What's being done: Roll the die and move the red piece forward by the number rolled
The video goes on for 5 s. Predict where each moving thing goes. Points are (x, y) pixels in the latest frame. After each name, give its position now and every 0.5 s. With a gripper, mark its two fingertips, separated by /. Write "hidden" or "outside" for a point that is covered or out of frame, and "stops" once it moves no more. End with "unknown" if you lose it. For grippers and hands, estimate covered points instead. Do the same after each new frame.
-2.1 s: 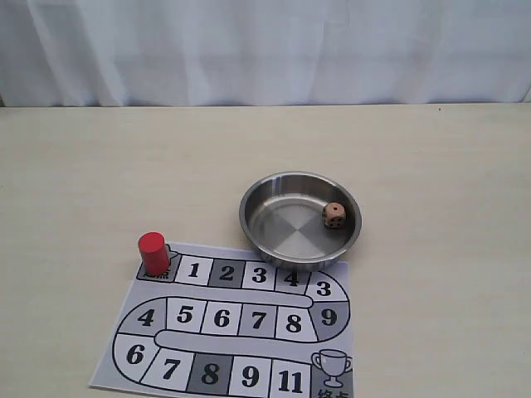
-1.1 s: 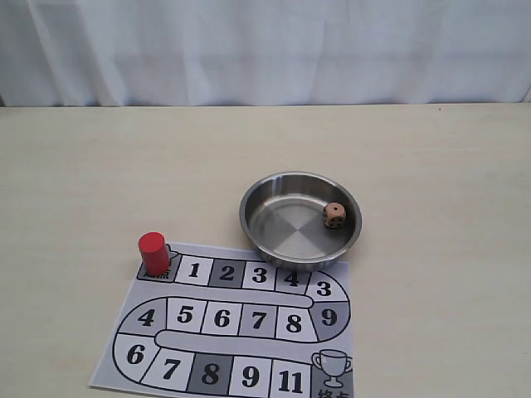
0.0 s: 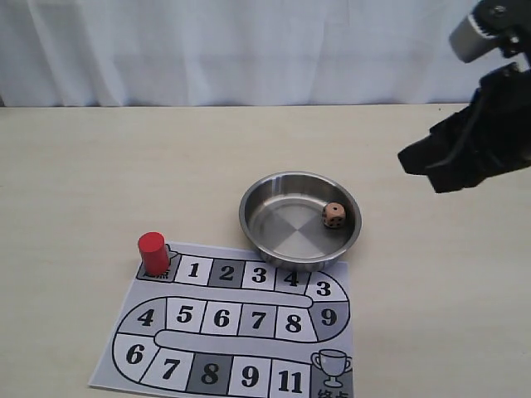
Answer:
wooden die: (334, 215) (334, 215) (334, 215) hidden hidden hidden hidden hidden (358, 139) (391, 141) (384, 152)
robot's right gripper: (402, 162)/(433, 139) (342, 171)/(365, 154) (323, 202)/(335, 178) (317, 226)/(320, 198) (321, 233)/(322, 196) (327, 231)/(325, 193) (330, 240)/(327, 203) (328, 230)/(327, 210) (302, 178)/(313, 160) (400, 135)/(422, 131) (393, 140)/(412, 137)

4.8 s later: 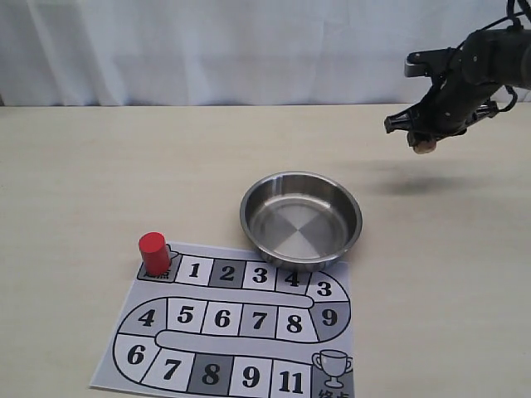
wooden die: (424, 143) (323, 165) (233, 194) (189, 225) stops
robot's right gripper: (410, 141)/(431, 138) (325, 125)/(360, 128) (334, 136)/(376, 133) (357, 143)/(388, 139) (321, 125)/(323, 124) (228, 173)/(230, 172) (212, 217)/(214, 215) (208, 238)/(211, 236) (207, 242)/(209, 240) (207, 234)/(209, 233) (164, 242)/(197, 214)

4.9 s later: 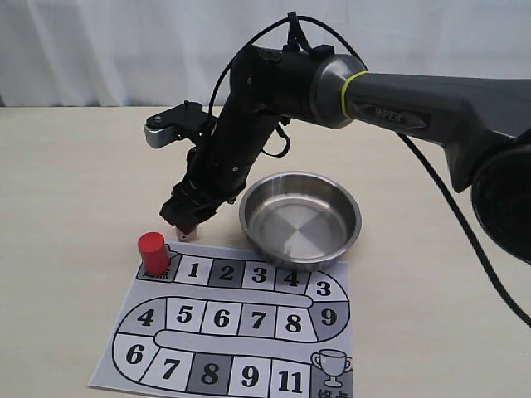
red cylinder piece: (154, 253) (154, 253) (154, 253) (155, 253) (155, 253) (160, 254) (174, 255) (187, 255) (202, 250) (220, 258) (227, 260)
robot's right gripper: (181, 230)/(205, 211) (119, 254)/(151, 213) (127, 267)/(155, 225) (128, 269)/(156, 226) (128, 268)/(156, 226) (134, 259)/(151, 235) (139, 246)/(156, 223) (167, 251)/(185, 231) (170, 240)/(188, 220) (200, 256)/(216, 235) (197, 251)/(213, 230)

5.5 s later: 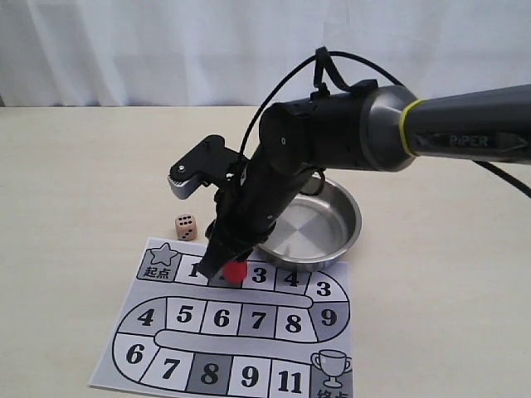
red cylinder piece: (234, 262) (245, 259) (256, 256) (278, 262) (299, 267) (316, 262) (328, 261) (336, 274) (335, 292) hidden hidden
steel bowl: (300, 221) (302, 219) (304, 218) (304, 214) (304, 210) stops
robot's right gripper: (215, 259)/(233, 237) (236, 260)/(254, 239) (237, 253)/(256, 232) (285, 271)/(303, 251) (292, 269)/(310, 250) (292, 252)/(311, 232) (317, 254)/(337, 236) (324, 268)/(346, 251) (329, 274)/(351, 257) (316, 297)/(336, 276) (309, 299)/(342, 269)

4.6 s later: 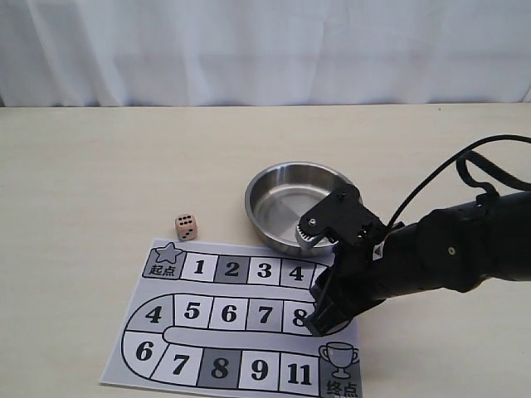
robot's right gripper: (316, 297)/(336, 276) (307, 291)/(341, 261) (360, 202)/(374, 200) (470, 181)/(479, 180) (498, 191)/(507, 189) outside outside outside outside outside outside

